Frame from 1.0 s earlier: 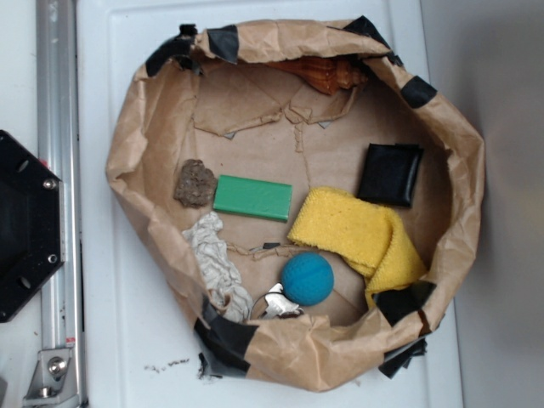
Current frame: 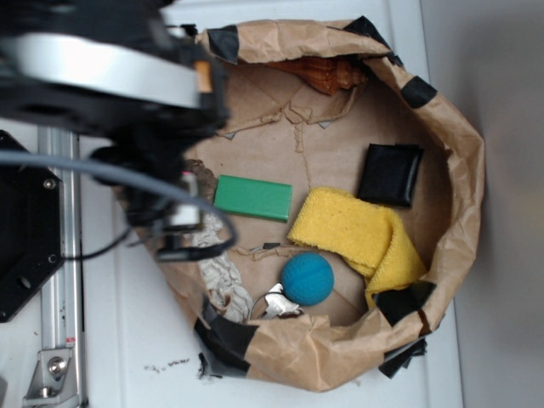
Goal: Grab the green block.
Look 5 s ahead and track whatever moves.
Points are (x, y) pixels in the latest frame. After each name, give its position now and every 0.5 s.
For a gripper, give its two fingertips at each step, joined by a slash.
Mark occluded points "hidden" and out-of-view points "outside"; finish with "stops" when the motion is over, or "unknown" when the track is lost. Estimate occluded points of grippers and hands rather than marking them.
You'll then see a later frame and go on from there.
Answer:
green block: (252, 198) hidden hidden hidden (252, 198) (252, 198) (254, 199) (237, 197) (224, 171) (276, 147) (289, 151)
blue ball: (307, 279) (307, 279) (306, 277) (313, 288) (326, 309) (326, 309) (320, 302) (309, 283) (308, 278) stops
robot's right gripper: (180, 83)/(192, 185) (272, 145)/(279, 225) (277, 159)/(273, 230) (248, 163)/(244, 205) (248, 161)/(246, 190) (272, 159)/(271, 223) (279, 170)/(275, 239) (272, 185)/(267, 236) (261, 131)/(259, 199) (295, 108)/(299, 178) (302, 110)/(307, 178)

